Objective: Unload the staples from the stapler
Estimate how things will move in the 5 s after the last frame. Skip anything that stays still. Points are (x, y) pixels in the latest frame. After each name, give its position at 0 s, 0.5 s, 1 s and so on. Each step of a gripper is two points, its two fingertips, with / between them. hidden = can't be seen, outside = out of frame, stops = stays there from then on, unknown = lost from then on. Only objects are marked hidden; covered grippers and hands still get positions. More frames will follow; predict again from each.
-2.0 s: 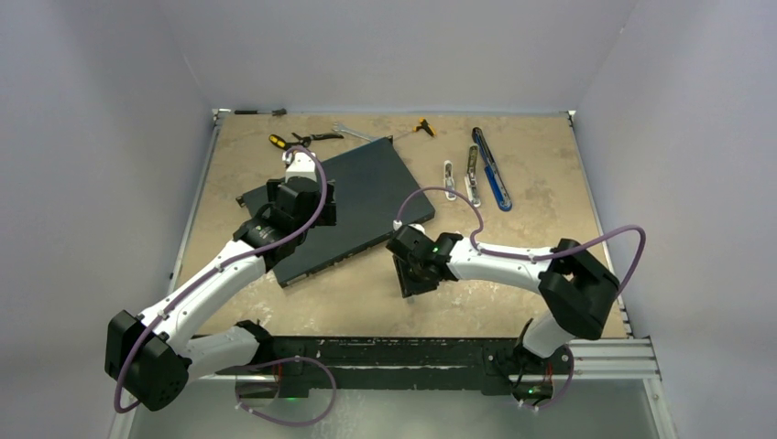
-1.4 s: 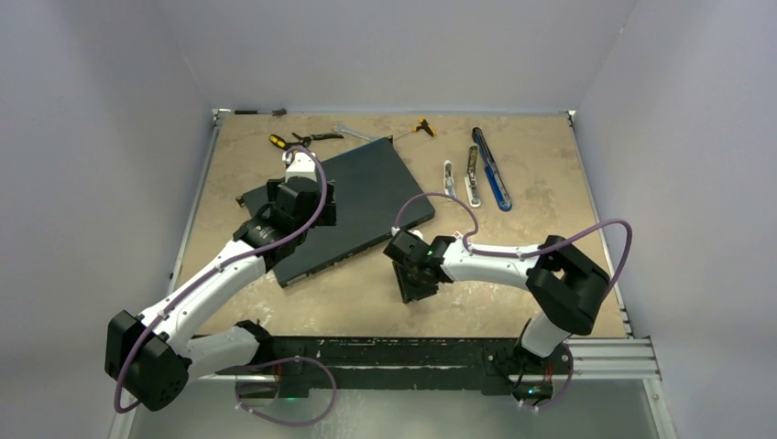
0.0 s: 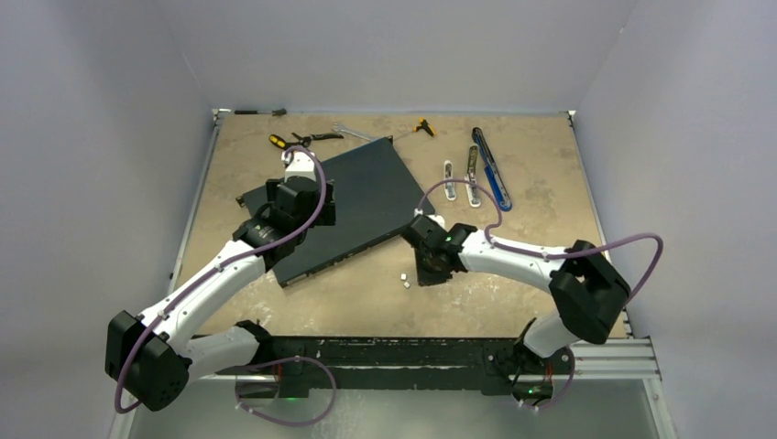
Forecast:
robot's right gripper: (422, 283)/(426, 282) (436, 271)/(440, 270) (439, 269)/(443, 268) (438, 268)/(442, 268) (436, 267)/(443, 267) (411, 265)/(420, 262) (398, 280)/(411, 272) (400, 283)/(410, 277) (403, 286)/(409, 282) (404, 285)/(407, 283) (410, 279)/(413, 278)

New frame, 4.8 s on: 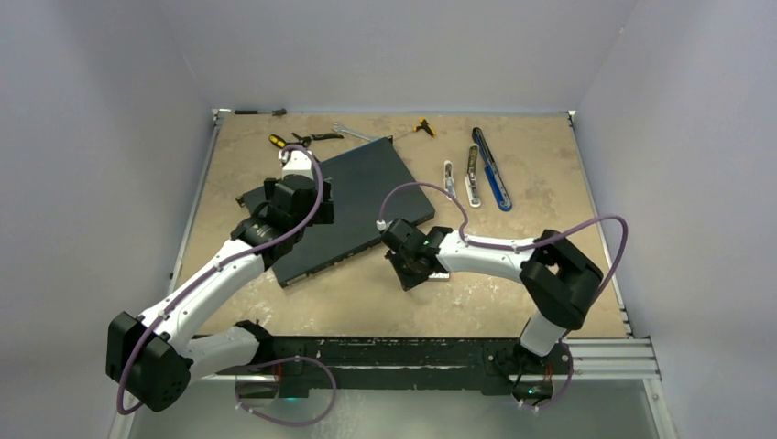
robot's right gripper: (405, 286)/(408, 284) (432, 265)/(435, 265) (435, 270)/(438, 270) (436, 269)/(440, 269) (435, 269)/(438, 268) (434, 270)/(439, 269) (433, 268)/(439, 267) (402, 267)/(415, 263) (389, 267)/(406, 260) (396, 271)/(414, 271) (398, 275)/(410, 275)

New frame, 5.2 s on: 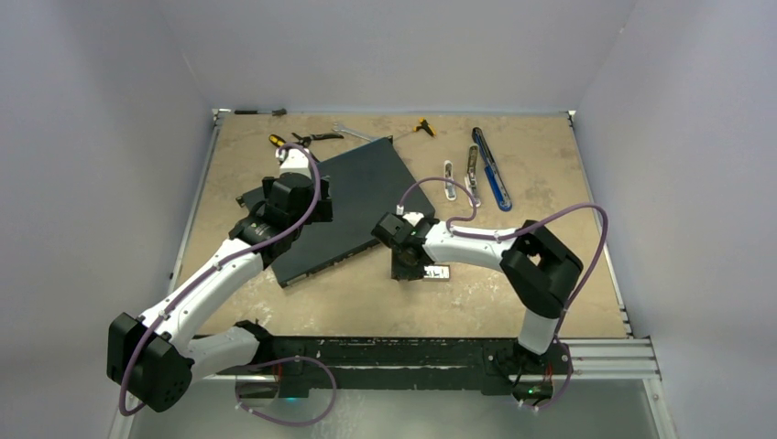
robot's right gripper: (400, 277)/(408, 277) (401, 274)/(409, 274) (404, 274)/(408, 274) (418, 262)/(420, 263) (445, 267)/(448, 267) (443, 266)/(446, 266) (442, 268)/(446, 268) (441, 268)/(448, 268) (445, 254)/(458, 256) (441, 228)/(470, 235) (441, 234)/(467, 239)

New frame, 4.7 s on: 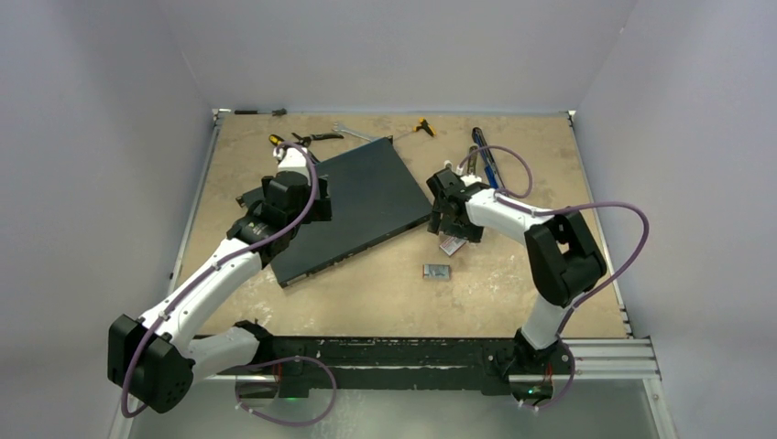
red and white staple box sleeve: (454, 244) (452, 244) (447, 241) (443, 237) (420, 244) (389, 260) stops
robot's left gripper: (290, 201)/(325, 201) (291, 201)/(326, 201) (291, 201)/(326, 201) (291, 201)/(326, 201) (284, 200)/(320, 199) (238, 198)/(276, 183) (244, 202)/(281, 188) (250, 204)/(287, 192) stops
robot's right gripper: (441, 232)/(469, 238) (441, 238)/(465, 243) (441, 235)/(457, 238) (440, 232)/(454, 235) (398, 238)/(412, 234) (374, 261)/(392, 244) (374, 254)/(388, 249) (377, 255)/(396, 252) (374, 243)/(393, 241) (364, 248)/(385, 242) (366, 253)/(389, 244)

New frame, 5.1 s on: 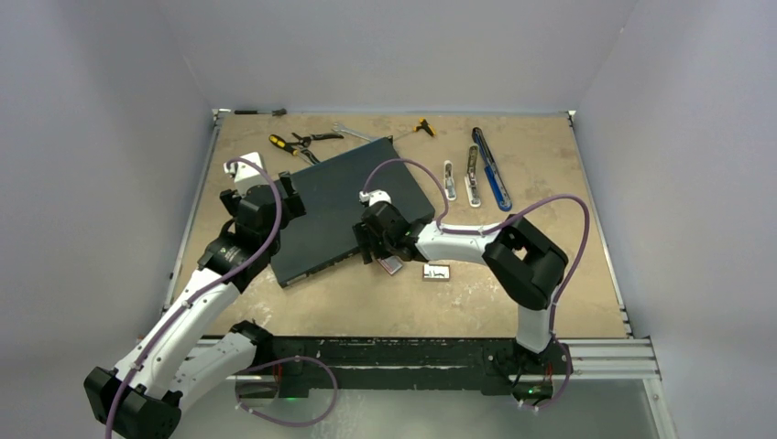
red and white staple box sleeve: (388, 262) (387, 262) (385, 264) (389, 274) (391, 281) stops
robot's left gripper: (254, 203)/(291, 192) (255, 203)/(292, 192) (256, 203)/(292, 192) (258, 204)/(294, 193) (258, 204)/(295, 193) (262, 204)/(299, 194) (265, 205)/(302, 196) (266, 205)/(303, 196) (267, 205)/(304, 196) (278, 208)/(314, 201) (319, 240)/(350, 237)
robot's right gripper: (365, 253)/(388, 244) (359, 260)/(380, 247) (357, 267)/(374, 252) (363, 280)/(377, 265) (363, 290)/(375, 274) (375, 257)/(399, 248) (421, 245)/(447, 248) (431, 252)/(453, 255) (434, 260)/(454, 263) (430, 263)/(448, 265) (425, 264)/(446, 267)

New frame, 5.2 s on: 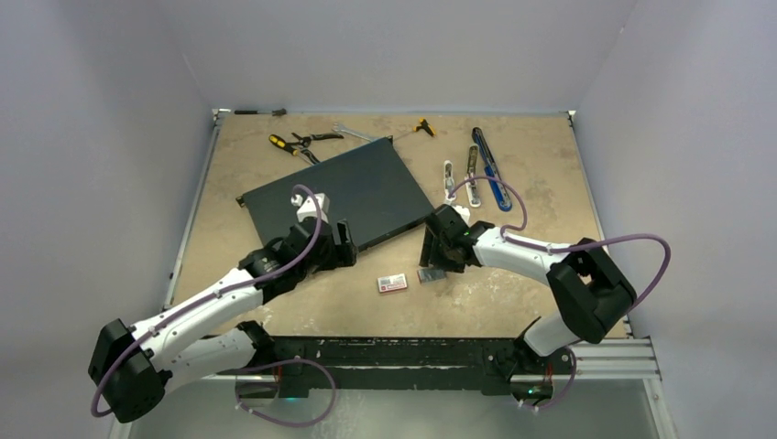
robot's left gripper: (327, 252)/(356, 250) (351, 267)/(377, 266) (359, 273)/(383, 273) (359, 268)/(387, 265) (346, 250)/(383, 244) (351, 252)/(385, 248) (362, 271)/(394, 265) (363, 273)/(392, 264) (364, 274)/(390, 267) stops
robot's right gripper: (423, 264)/(443, 268) (413, 269)/(431, 273) (411, 269)/(431, 273) (417, 269)/(442, 274) (423, 251)/(455, 260) (429, 255)/(463, 262) (430, 258)/(464, 266) stops

